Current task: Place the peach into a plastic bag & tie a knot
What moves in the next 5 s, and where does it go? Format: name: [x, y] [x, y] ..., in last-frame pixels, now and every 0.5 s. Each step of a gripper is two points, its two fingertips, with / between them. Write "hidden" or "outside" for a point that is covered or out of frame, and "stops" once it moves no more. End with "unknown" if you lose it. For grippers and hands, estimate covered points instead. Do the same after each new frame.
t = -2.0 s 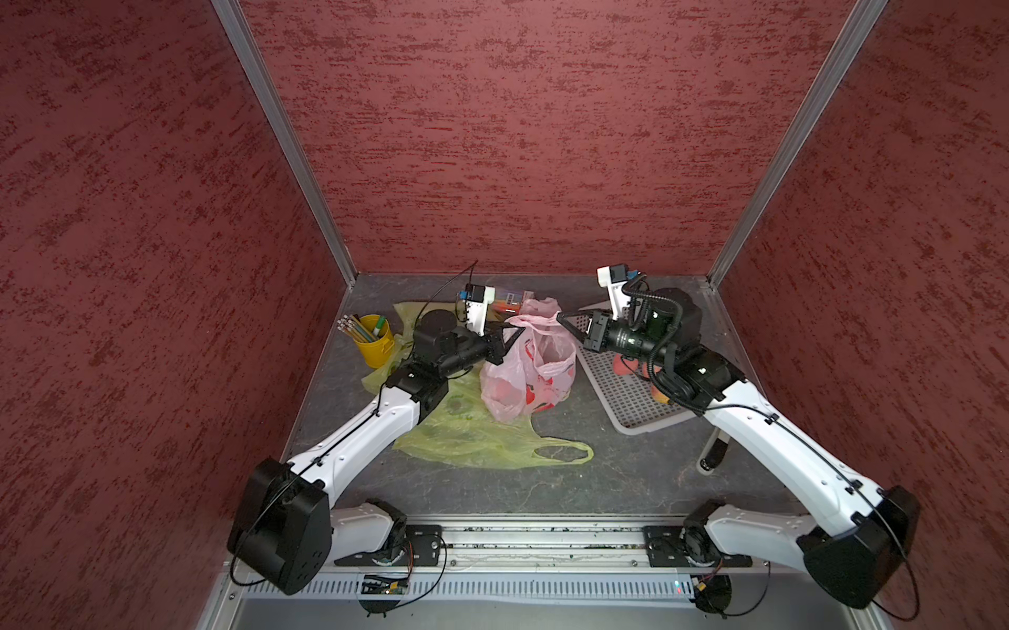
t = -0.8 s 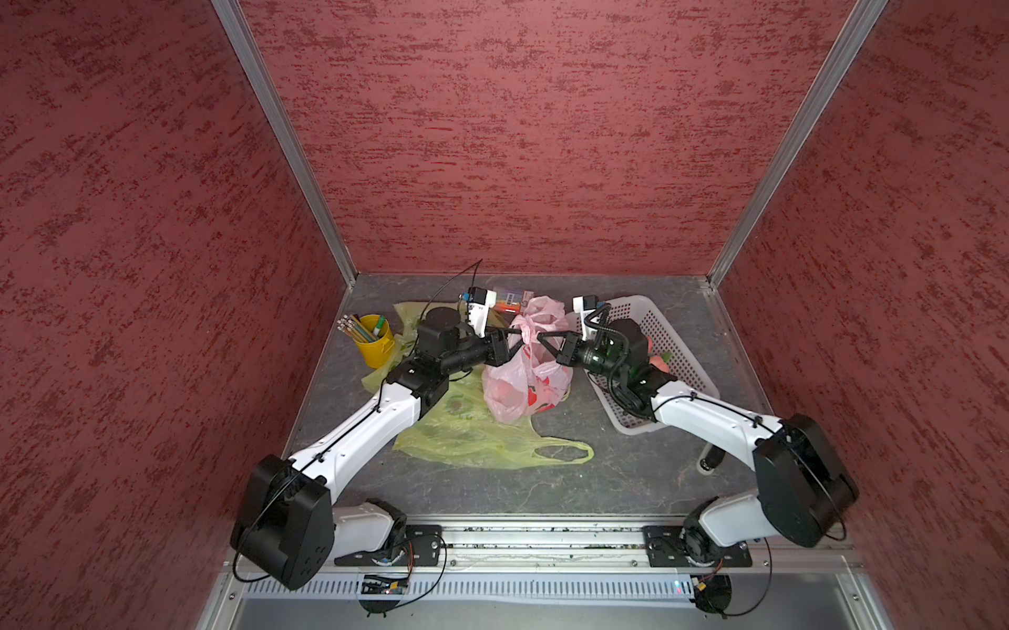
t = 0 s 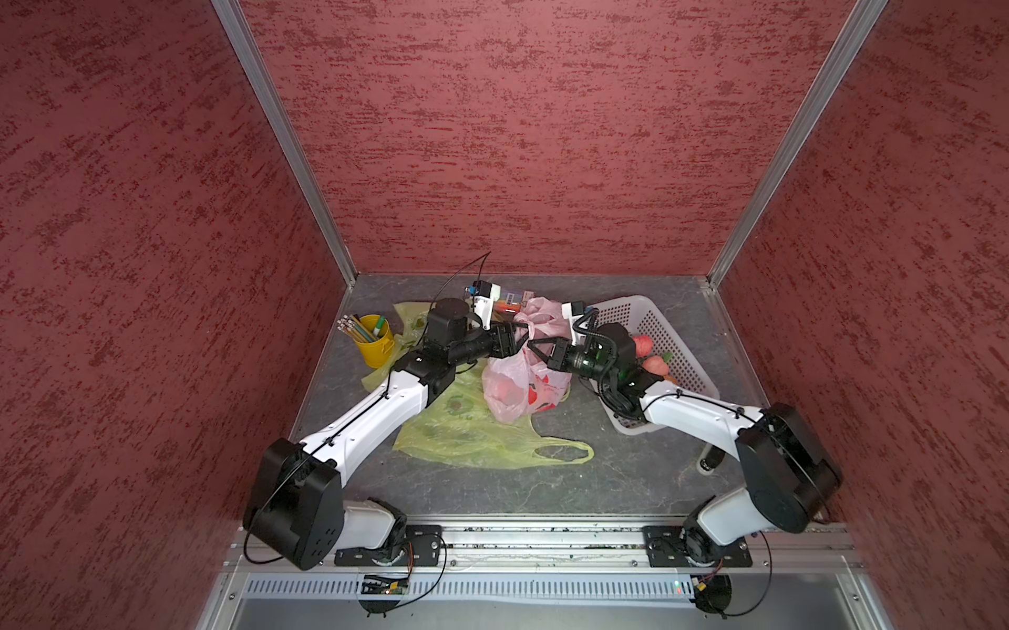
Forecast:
pink plastic bag: [528, 364] [527, 364] [525, 363] [516, 353] [513, 383] [513, 383] [515, 382] [518, 381] [523, 376] [527, 365] [531, 362]
robot's left gripper: [516, 327]/[533, 329] [519, 328]/[532, 328] [530, 329]/[530, 329] [512, 316]/[512, 316] [521, 330]/[521, 330] [522, 333]/[522, 333] [522, 332]/[522, 332] [523, 331]/[523, 331] [506, 328]/[509, 325] [516, 341]/[522, 346] [521, 349]/[531, 357]
robot's right gripper: [528, 344]/[528, 344] [522, 345]/[522, 345] [525, 352]/[525, 352] [544, 321]/[559, 311] [508, 334]/[520, 318] [512, 359]/[517, 348] [506, 353]/[513, 342] [503, 350]/[506, 345] [509, 344]/[509, 344] [514, 331]/[514, 331] [513, 326]/[513, 326]

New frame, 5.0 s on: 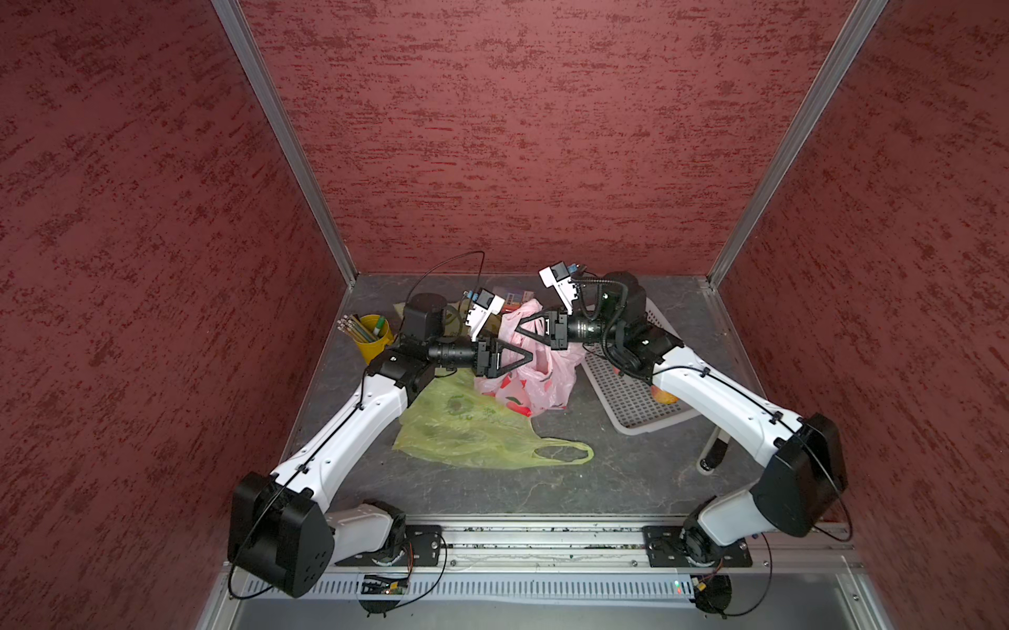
pink plastic bag: [531, 362] [531, 364] [522, 361] [514, 360] [515, 365] [517, 367] [519, 366] [523, 367] [529, 370] [527, 371] [523, 389]
robot's left gripper: [521, 349]/[531, 357] [525, 356]/[525, 356] [510, 350]/[510, 350] [509, 345]/[509, 345] [509, 352]/[510, 352] [509, 353]/[509, 353] [508, 350]/[508, 350] [512, 354]/[512, 354] [522, 362]/[522, 362] [501, 350]/[510, 354] [488, 339]/[505, 354]
robot's right gripper: [513, 326]/[513, 326] [515, 326]/[515, 326] [522, 329]/[522, 328] [523, 337]/[525, 336] [526, 338]/[528, 336] [526, 340]/[529, 337] [529, 340]/[532, 336] [532, 339]/[532, 339] [540, 322]/[540, 322] [533, 336]/[533, 336] [527, 350]/[527, 350]

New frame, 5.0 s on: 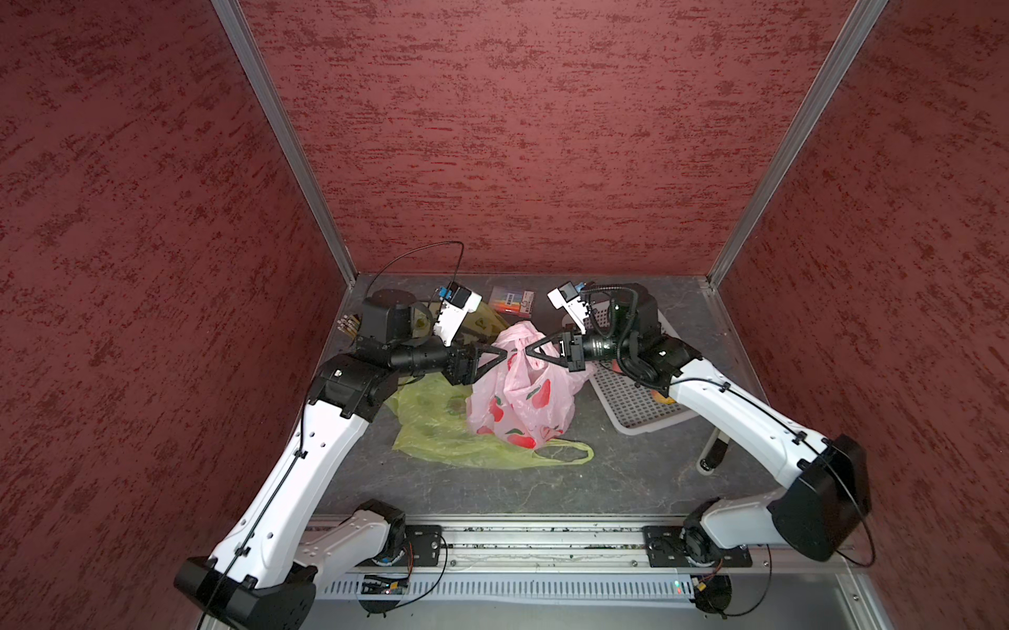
robot's left gripper: [488, 339]/[505, 354] [505, 341]/[507, 342] [511, 335]/[512, 337] [505, 341]/[510, 345] [460, 336]/[473, 342] [475, 360]/[486, 363] [486, 343]/[495, 344] [495, 340]/[496, 340] [494, 356]/[494, 356] [499, 329]/[499, 329] [506, 339]/[507, 339]
robot's right gripper: [527, 350]/[527, 350] [527, 355]/[527, 355] [522, 369]/[522, 369] [514, 378]/[514, 378] [507, 364]/[507, 364] [503, 359]/[503, 359] [502, 359]/[502, 359] [503, 362]/[503, 362] [502, 352]/[502, 352] [507, 343]/[507, 343] [512, 338]/[512, 338]

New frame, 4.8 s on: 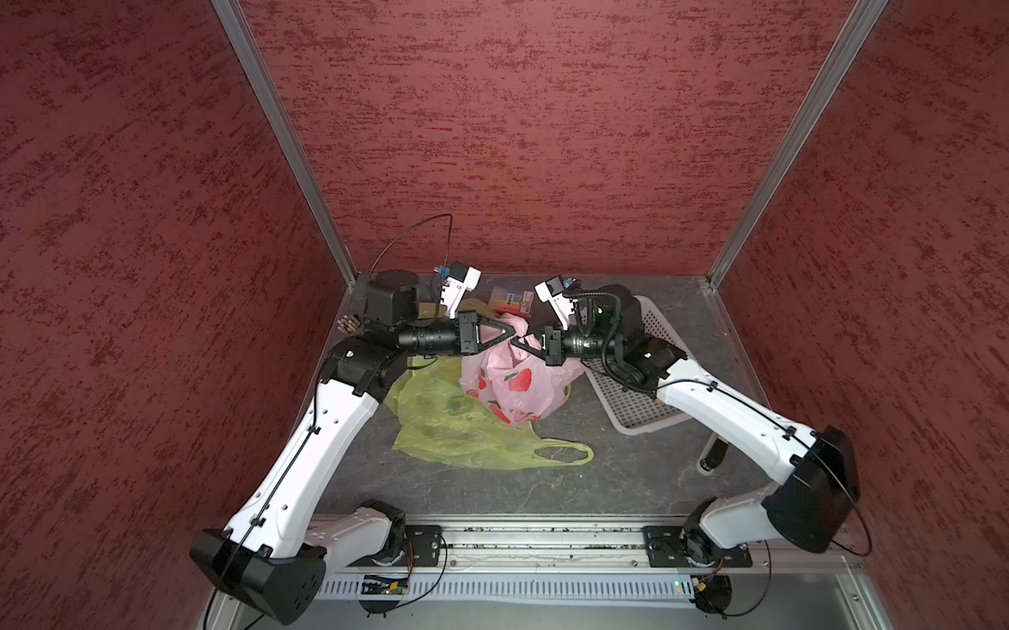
robot's left gripper: [512, 331]/[512, 331] [494, 334]/[494, 334] [493, 333]/[493, 333] [496, 326]/[498, 326] [454, 316]/[472, 324] [478, 344]/[494, 355] [504, 355]/[504, 355] [512, 373]/[512, 373] [518, 380]/[518, 380] [510, 369]/[510, 369] [530, 374]/[530, 374]
robot's right gripper: [513, 338]/[513, 338] [510, 339]/[510, 339] [511, 340]/[511, 340] [513, 343]/[513, 343] [513, 345]/[513, 345] [514, 340]/[514, 340] [518, 336]/[518, 336] [524, 325]/[524, 324] [526, 317]/[526, 316] [529, 318]/[529, 317] [532, 309]/[532, 309]

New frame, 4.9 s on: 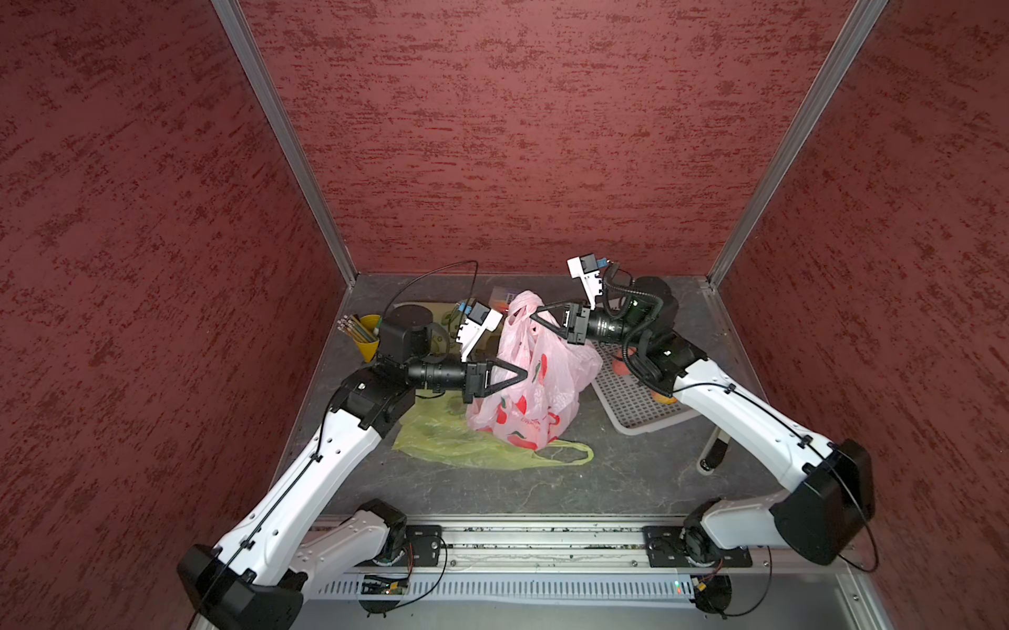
pink plastic bag: [534, 375] [534, 366] [538, 357] [545, 350] [538, 353] [526, 358] [521, 356] [535, 365] [538, 357] [546, 358] [547, 357]
robot's left gripper: [526, 376]/[526, 376] [544, 372]/[544, 372] [541, 360]/[551, 371] [551, 363]/[564, 377] [514, 359]/[531, 375] [479, 354]/[499, 373] [512, 314]/[535, 335] [544, 337]/[544, 338] [551, 334]/[551, 334] [539, 328]/[547, 333] [542, 329]/[553, 336]
robot's right gripper: [531, 310]/[531, 310] [531, 300]/[531, 300] [530, 293]/[530, 293] [529, 286]/[529, 286] [527, 282]/[527, 282] [526, 286]/[526, 286] [528, 294]/[528, 294] stops

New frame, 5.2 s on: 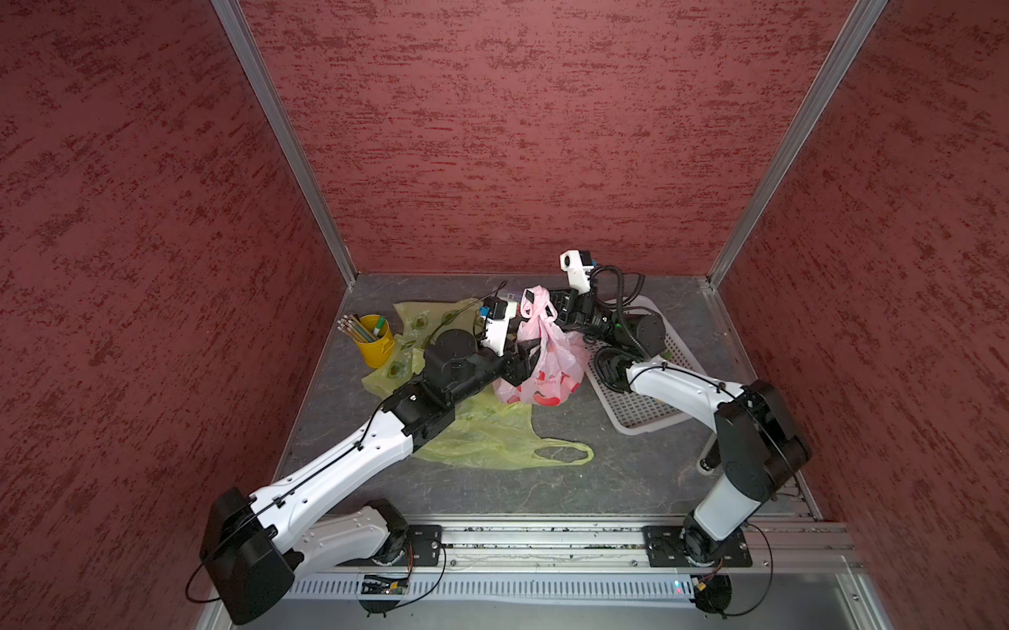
pink plastic bag: [544, 354] [526, 361] [520, 357] [519, 361] [520, 361] [520, 360] [519, 360] [520, 364] [522, 372] stops
robot's left gripper: [530, 331]/[548, 341] [502, 348]/[527, 363] [491, 317]/[496, 317] [510, 319]/[511, 314] [517, 320]/[519, 313] [519, 312]/[520, 307] [518, 308]/[518, 306] [517, 308]/[518, 306] [518, 314]/[518, 314] [496, 331]/[496, 331] [495, 332]/[495, 332]
robot's right gripper: [528, 291]/[528, 291] [522, 289]/[522, 289] [516, 295]/[516, 295] [517, 294]/[517, 294] [516, 294]/[516, 294] [516, 294]/[516, 294] [516, 294]/[516, 294] [516, 294]/[516, 294] [516, 303]/[516, 303] [525, 321]/[528, 323] [516, 337]/[520, 337]

